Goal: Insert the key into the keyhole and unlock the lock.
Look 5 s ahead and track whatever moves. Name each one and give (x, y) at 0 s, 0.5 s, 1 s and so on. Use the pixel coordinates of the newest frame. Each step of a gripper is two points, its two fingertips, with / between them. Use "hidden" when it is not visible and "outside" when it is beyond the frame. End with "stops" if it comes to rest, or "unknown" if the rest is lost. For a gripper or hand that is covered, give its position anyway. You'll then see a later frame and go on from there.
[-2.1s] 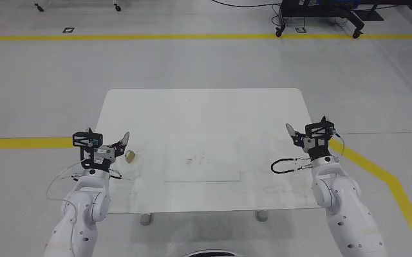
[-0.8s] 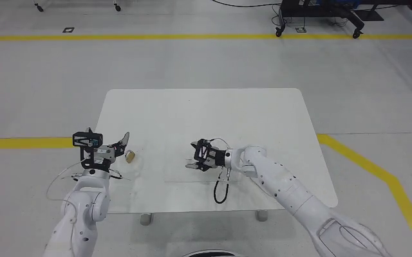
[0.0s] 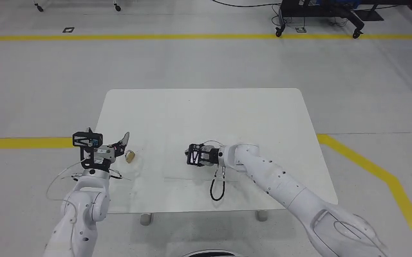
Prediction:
small metal key: hidden (213, 130) (225, 128) (228, 128) (226, 127) (223, 125) (222, 123) (214, 127) (206, 133) (201, 136) (200, 137)
robot's left gripper: (88, 130)/(131, 134) (88, 130)/(131, 134) (88, 130)/(131, 134) (115, 135)/(147, 134) (160, 144)/(172, 134) (175, 142)/(188, 136) (193, 135)/(206, 135) (193, 138)/(202, 136) (195, 139)/(204, 137) (197, 140)/(203, 138) (199, 139)/(200, 138)
robot's right gripper: (186, 154)/(186, 154) (204, 129)/(204, 129) (230, 122)/(230, 122) (230, 122)/(230, 122) (230, 122)/(230, 122) (227, 119)/(227, 119) (226, 116)/(226, 116) (211, 124)/(211, 124) (205, 128)/(205, 129) (203, 131)/(203, 131) (201, 133)/(201, 133)

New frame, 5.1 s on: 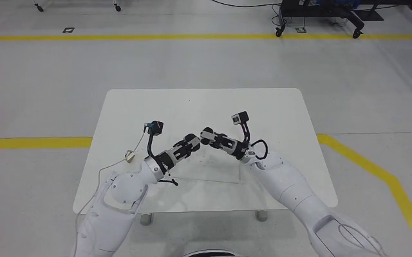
small metal key: (200, 137) (201, 139) (202, 145) (202, 149) (202, 151) (224, 132) (237, 124) stops
robot's left gripper: (199, 138)/(199, 138) (195, 134)/(196, 134) (198, 144)/(198, 144) (200, 146)/(200, 146) (200, 147)/(200, 147) (178, 138)/(194, 137) (162, 134)/(180, 130) (123, 134)/(152, 144) (109, 146)/(140, 158) (121, 149)/(140, 158) (128, 150)/(139, 155)
robot's right gripper: (201, 133)/(201, 133) (209, 132)/(204, 133) (209, 143)/(207, 143) (205, 148)/(203, 148) (203, 152)/(203, 152) (225, 134)/(225, 134) (240, 125)/(240, 125) stops

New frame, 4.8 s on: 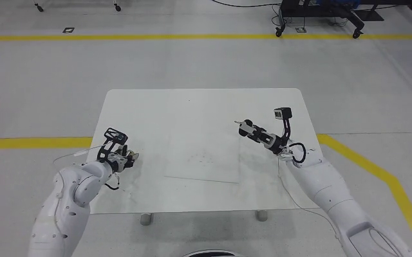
small metal key: (239, 123) (239, 123) (239, 123) (239, 123) (239, 123) (239, 123) (239, 123) (239, 123) (242, 116) (248, 99) (256, 90)
brass padlock: (130, 156) (131, 155) (138, 151) (151, 148) (151, 150) (151, 150) (153, 148) (160, 140) (172, 130) (189, 126) (199, 119)
robot's left gripper: (126, 150)/(140, 156) (132, 153)/(133, 154) (141, 146)/(142, 146) (153, 145)/(154, 145) (143, 145)/(156, 151) (148, 148)/(153, 150) (151, 146)/(151, 147) (162, 129)/(162, 129) (164, 128)/(165, 128) (190, 123)/(190, 122) (200, 116)/(200, 116)
robot's right gripper: (240, 125)/(240, 125) (240, 125)/(240, 125) (240, 125)/(240, 125) (240, 125)/(240, 125) (240, 125)/(240, 125) (240, 125)/(240, 125) (240, 125)/(240, 125) (240, 125)/(240, 125) (240, 125)/(240, 125) (248, 100)/(248, 100) (256, 92)/(256, 92)

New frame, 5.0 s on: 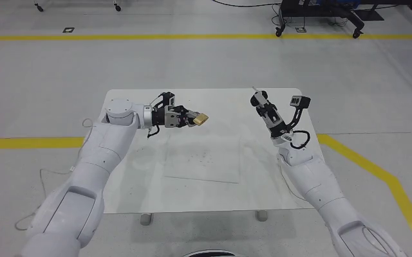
small metal key: (256, 90) (230, 93) (215, 99) (206, 108) (203, 113) (207, 107) (212, 93) (201, 96) (206, 94) (206, 93) (201, 101)
brass padlock: (199, 119) (198, 119) (196, 111) (194, 107) (194, 107) (195, 109) (198, 114) (198, 116) (192, 113) (189, 111) (188, 106)
robot's left gripper: (200, 116)/(200, 116) (200, 117)/(200, 117) (198, 110)/(198, 110) (194, 104)/(194, 103) (193, 102)/(193, 102) (194, 104)/(194, 103) (198, 110)/(198, 110) (199, 111)/(199, 111) (196, 107)/(196, 107) (195, 107)/(195, 106) (193, 97)/(193, 96)
robot's right gripper: (256, 92)/(256, 92) (232, 96)/(232, 96) (215, 102)/(215, 102) (204, 113)/(204, 113) (206, 115)/(206, 115) (207, 114)/(207, 114) (214, 95)/(214, 95) (203, 99)/(203, 99) (208, 97)/(208, 97) (208, 96)/(208, 96) (213, 107)/(213, 107)

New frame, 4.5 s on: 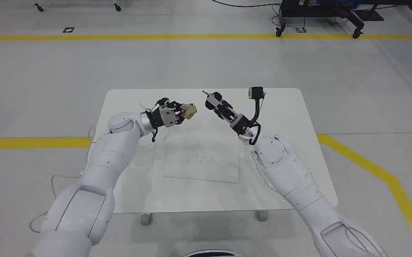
small metal key: (206, 93) (201, 101) (197, 109) (195, 111) (195, 109) (196, 107) (197, 105) (199, 104) (203, 107) stops
brass padlock: (189, 111) (188, 106) (187, 102) (186, 100) (186, 100) (187, 100) (186, 100) (188, 101) (192, 95) stops
robot's left gripper: (195, 107)/(195, 106) (193, 97)/(193, 96) (189, 94)/(188, 94) (188, 95)/(188, 95) (190, 96)/(189, 96) (188, 95)/(187, 94) (187, 95)/(186, 94) (187, 95)/(187, 94) (193, 87)/(192, 87) (192, 86)/(191, 86) (196, 89)/(195, 88)
robot's right gripper: (208, 96)/(208, 96) (213, 107)/(213, 107) (200, 112)/(200, 112) (195, 113)/(195, 113) (196, 111)/(196, 111) (198, 108)/(198, 108) (200, 105)/(200, 105) (200, 105)/(200, 105) (211, 106)/(211, 106) (206, 110)/(206, 110) (204, 109)/(204, 109)

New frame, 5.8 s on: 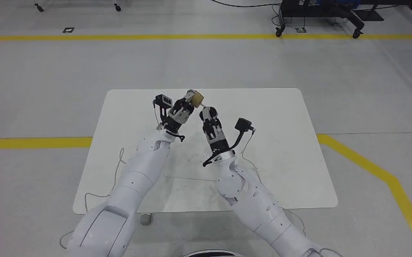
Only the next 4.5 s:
small metal key: (203, 106) (204, 106) (203, 108) (204, 108) (203, 113) stops
robot's left gripper: (196, 90)/(195, 90) (197, 91)/(196, 91) (195, 91)/(195, 91) (197, 93)/(197, 93) (192, 92)/(192, 92) (194, 96)/(194, 95) (198, 97)/(198, 97) stops
robot's right gripper: (205, 107)/(206, 107) (205, 107)/(205, 108) (204, 109)/(204, 109) (203, 111)/(203, 111) (202, 116)/(202, 116) (197, 121)/(198, 121) (199, 119)/(199, 119) stops

